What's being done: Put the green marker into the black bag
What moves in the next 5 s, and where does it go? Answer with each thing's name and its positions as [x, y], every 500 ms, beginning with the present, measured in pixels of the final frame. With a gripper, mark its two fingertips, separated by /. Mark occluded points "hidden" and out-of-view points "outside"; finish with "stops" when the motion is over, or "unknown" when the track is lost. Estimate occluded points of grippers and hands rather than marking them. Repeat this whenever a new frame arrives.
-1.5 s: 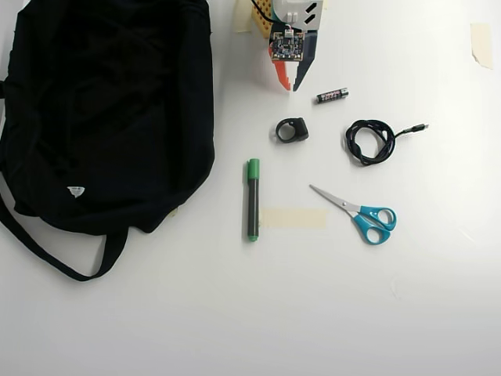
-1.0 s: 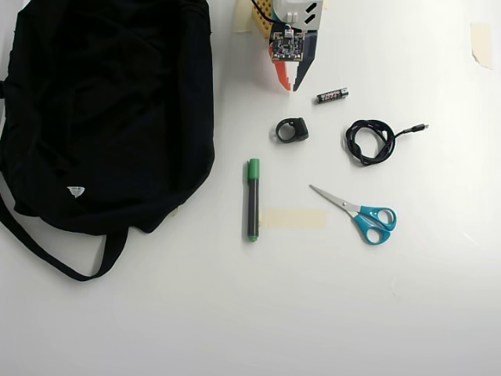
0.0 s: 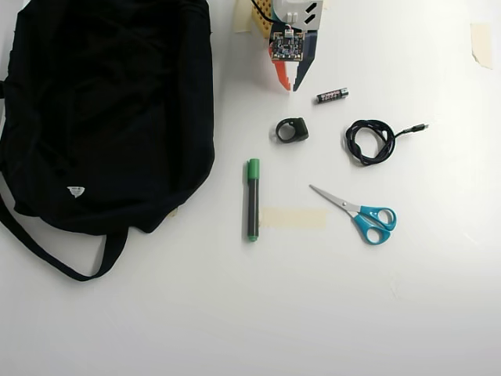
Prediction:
gripper: [294, 91]/[294, 91] [294, 91]/[294, 91] [294, 91]/[294, 91] [294, 91]/[294, 91] [294, 91]/[294, 91] [294, 91]/[294, 91] [294, 91]/[294, 91] [294, 92]/[294, 92] [298, 102]/[298, 102] [302, 114]/[302, 114] [312, 173]/[312, 173]

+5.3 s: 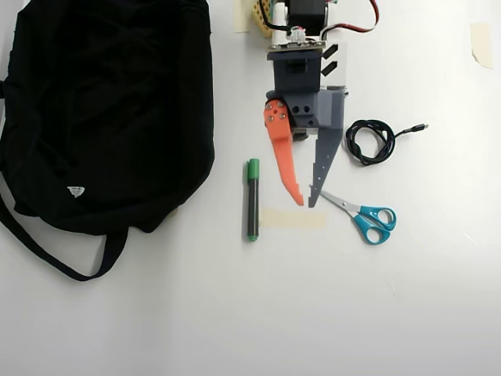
gripper: [305, 203]/[304, 203] [299, 214]/[299, 214] [285, 221]/[285, 221] [283, 189]/[282, 189] [282, 169]/[282, 169] [282, 169]/[282, 169] [283, 169]/[283, 169] [255, 168]/[255, 168] [229, 175]/[229, 175] [246, 179]/[246, 179] [262, 178]/[262, 178]

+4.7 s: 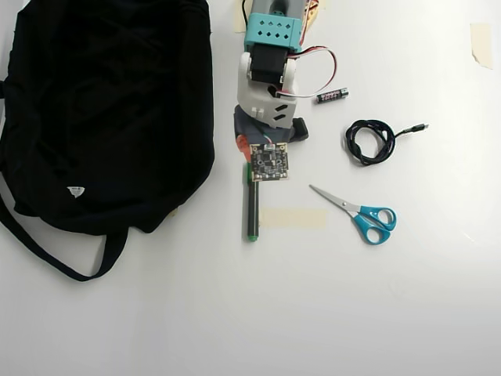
gripper: [259, 176]/[259, 176] [261, 189]/[261, 189] [260, 194]/[255, 198] [261, 193]/[250, 201] [262, 193]/[247, 204] [273, 187]/[252, 206] [272, 188]/[252, 207] [272, 192]/[252, 211] [272, 193]/[252, 212] [275, 189]/[256, 209] [277, 189]/[261, 206]

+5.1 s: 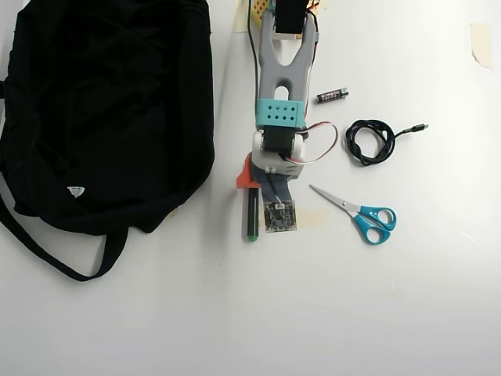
green marker: [254, 200] [254, 200] [254, 200] [254, 200] [256, 199] [258, 197] [262, 195] [265, 193] [262, 193] stops
gripper: [277, 189]/[261, 205] [277, 189]/[263, 204] [272, 189]/[261, 199] [270, 188]/[260, 198] [268, 188]/[260, 195] stops

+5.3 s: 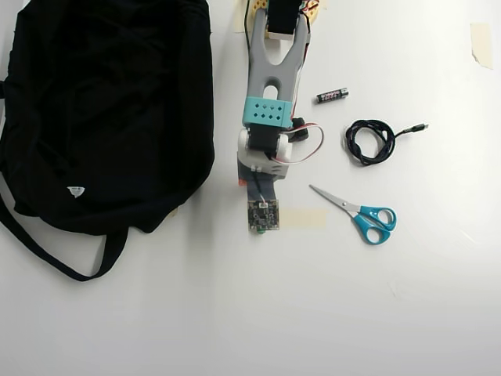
green marker: [260, 193] [256, 184] [253, 176] [249, 166] [246, 153] [236, 141] [212, 132] [146, 100] [104, 59] [124, 84] [124, 84]
gripper: [265, 187]/[261, 191] [261, 180]/[257, 183] [260, 178]/[256, 182] [255, 174]/[250, 177] [249, 167]/[244, 170] [238, 158]/[234, 160] [207, 147]/[202, 149] [143, 107]/[137, 107] [106, 68]/[101, 66] [114, 82]/[77, 70] [283, 178]/[283, 178]

